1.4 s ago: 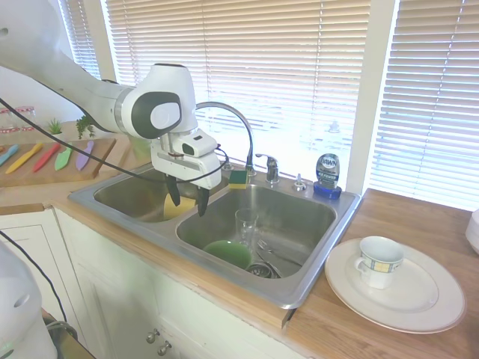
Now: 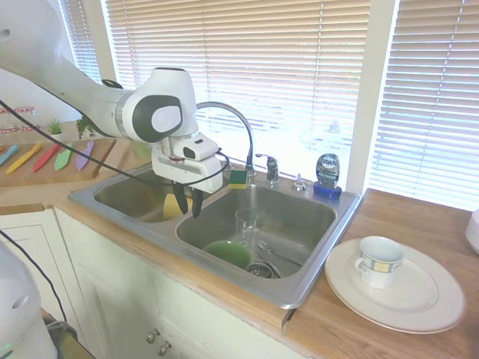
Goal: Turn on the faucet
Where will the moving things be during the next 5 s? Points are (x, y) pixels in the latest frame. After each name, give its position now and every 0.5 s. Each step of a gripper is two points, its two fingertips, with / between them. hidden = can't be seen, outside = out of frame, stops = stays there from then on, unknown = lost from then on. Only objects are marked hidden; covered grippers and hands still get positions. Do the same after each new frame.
gripper: (198, 218)/(186, 212) (197, 210)/(194, 209) (224, 188)/(224, 188) (244, 176)/(244, 176) (255, 172)/(255, 172) (258, 164)/(258, 164) (261, 155)/(261, 155) (262, 152)/(262, 152) (248, 174)/(248, 174) (224, 199)/(224, 199) (195, 218)/(195, 218)

